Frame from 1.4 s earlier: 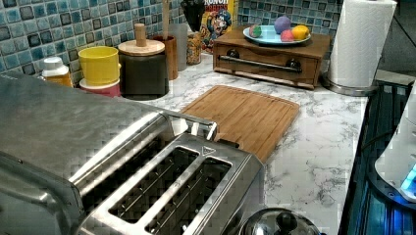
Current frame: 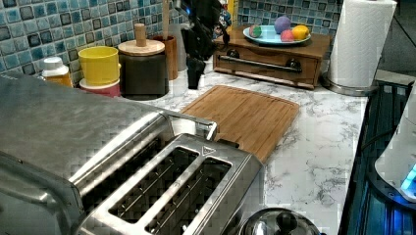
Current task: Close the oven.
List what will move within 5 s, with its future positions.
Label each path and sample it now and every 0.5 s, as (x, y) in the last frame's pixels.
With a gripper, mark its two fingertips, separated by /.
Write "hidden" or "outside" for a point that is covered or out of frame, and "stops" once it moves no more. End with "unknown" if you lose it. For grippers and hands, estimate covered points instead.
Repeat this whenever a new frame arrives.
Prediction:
black robot gripper: (192, 90)/(196, 86) (190, 101)/(193, 97) (188, 112)/(191, 107) (176, 118)/(180, 113) (172, 118)/(175, 113) (173, 117)/(176, 113) (173, 118)/(174, 114) (170, 113)/(172, 110) (159, 106)/(161, 102) (141, 109)/(139, 104) (142, 116)/(140, 110)

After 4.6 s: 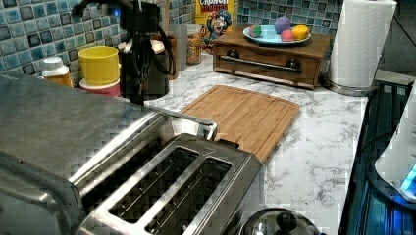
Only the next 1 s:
black robot gripper: (137, 109)/(135, 104) (143, 111)/(140, 106) (144, 90)/(140, 86)

